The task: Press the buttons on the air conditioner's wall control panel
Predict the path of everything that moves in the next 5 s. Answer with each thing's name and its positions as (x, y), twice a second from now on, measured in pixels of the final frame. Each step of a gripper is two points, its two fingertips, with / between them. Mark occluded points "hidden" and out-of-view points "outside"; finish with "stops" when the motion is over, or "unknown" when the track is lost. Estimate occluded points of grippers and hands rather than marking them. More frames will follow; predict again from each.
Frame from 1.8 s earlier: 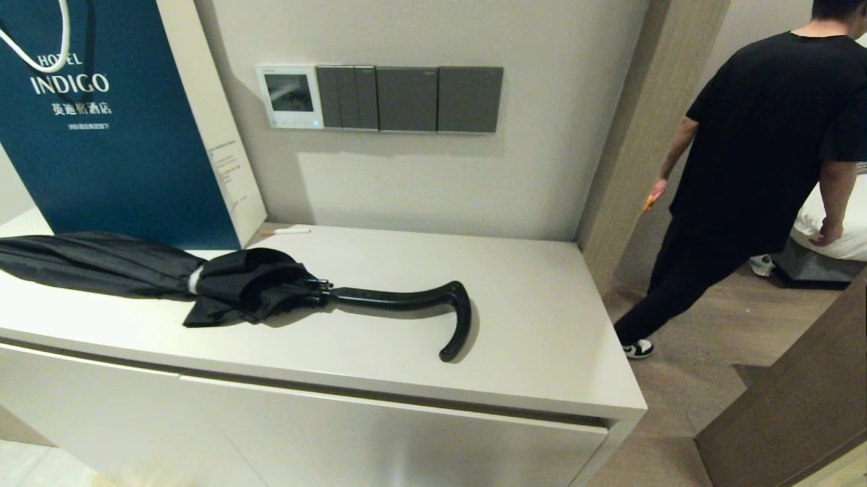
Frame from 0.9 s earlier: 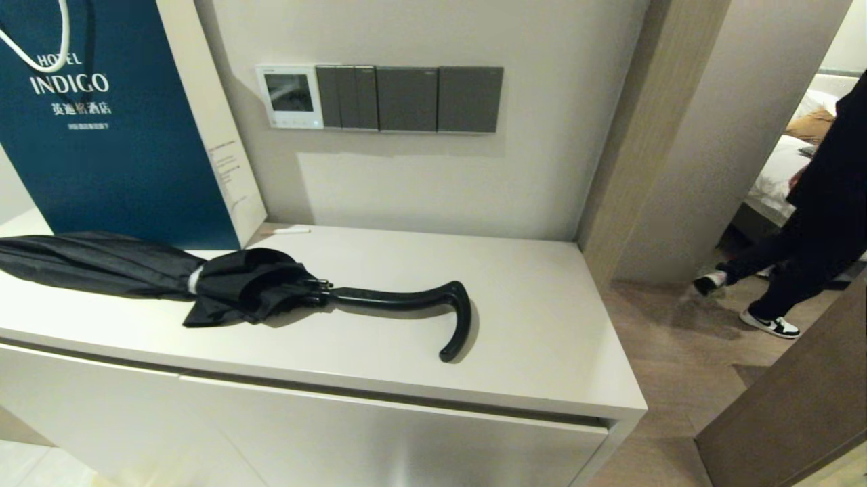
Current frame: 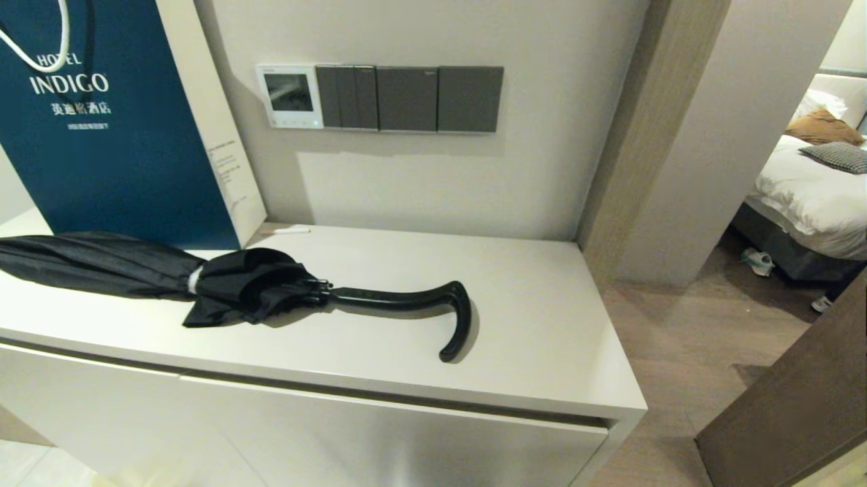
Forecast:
robot's left gripper: outside (167, 139)/(169, 139) (264, 144)/(266, 144) (297, 134)/(299, 134) (316, 137)/(317, 137) (314, 122)/(315, 121) (306, 127)/(307, 127) (308, 124)/(309, 124) (308, 121)/(309, 121) (312, 117)/(313, 117) (311, 129)/(313, 129)

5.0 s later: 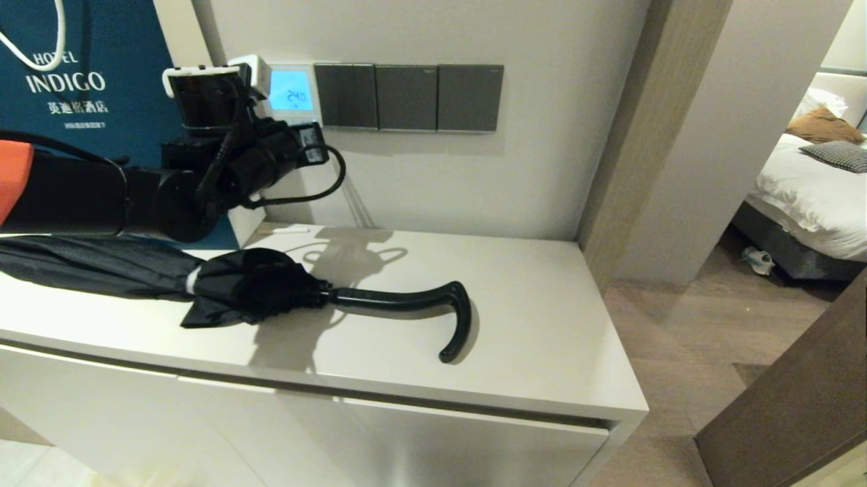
robot's left gripper: (311, 129)/(313, 129) (291, 133)/(293, 133) (277, 129)/(278, 129) (283, 127)/(284, 127) (289, 131)/(291, 131) (293, 131)/(295, 130) stops

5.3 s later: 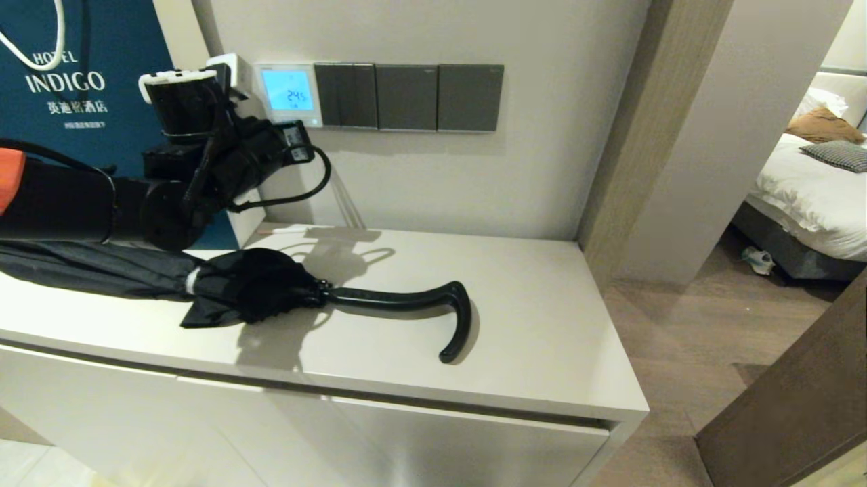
robot's left gripper: (299, 126)/(300, 125) (302, 125)/(303, 125) (294, 136)/(295, 136) (246, 143)/(248, 143) (105, 169)/(107, 169) outside outside outside outside outside outside

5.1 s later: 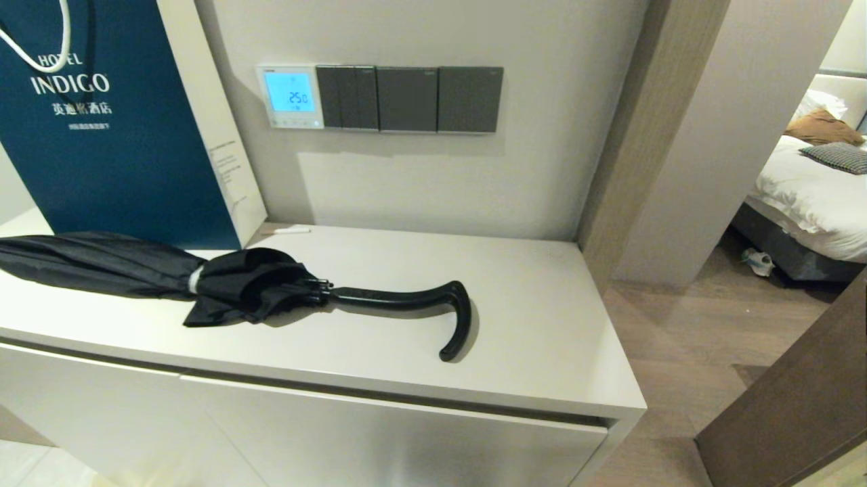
robot's left gripper: outside outside outside outside outside outside outside outside outside outside (194, 138)/(196, 138)

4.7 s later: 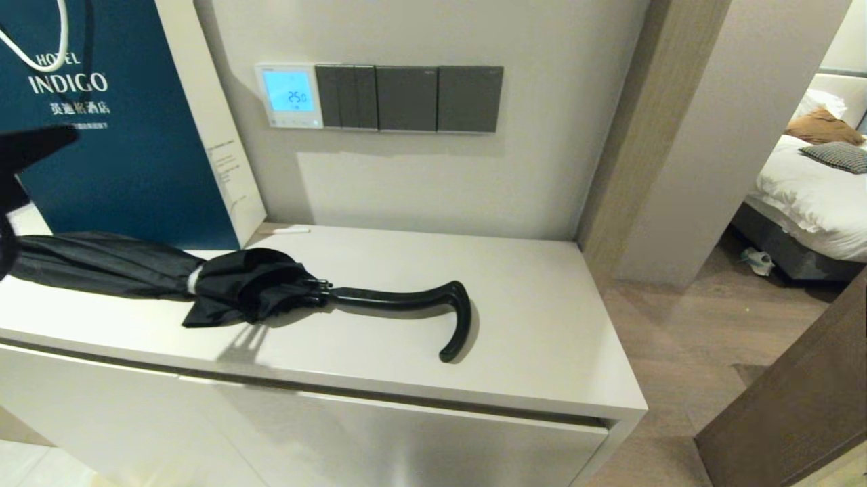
robot's left gripper: (66, 127)/(68, 127) (229, 143)/(230, 143) (289, 138)/(290, 138) (314, 141)/(316, 141) (324, 132)/(325, 132) (319, 129)/(320, 129) (313, 125)/(314, 125) (314, 124)/(316, 124) (307, 120)/(308, 120) (307, 128)/(308, 128) (274, 132)/(276, 132)

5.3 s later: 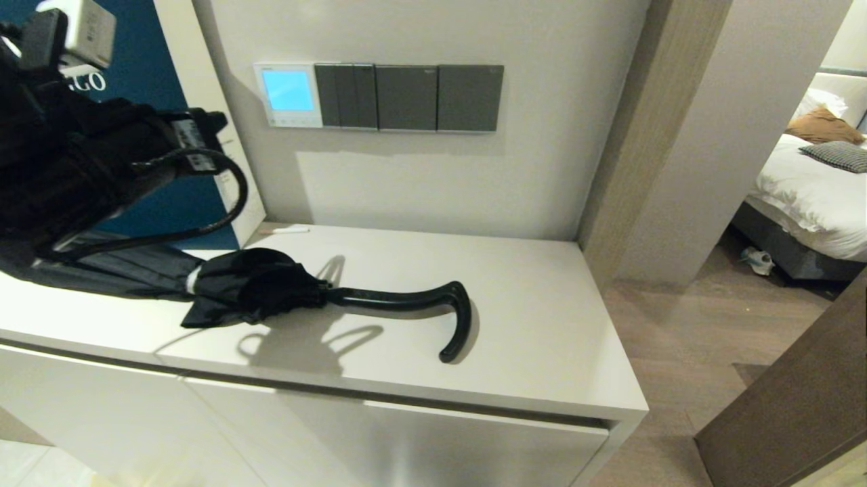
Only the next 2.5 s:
robot's left gripper: (214, 114)/(216, 114) outside outside outside outside outside

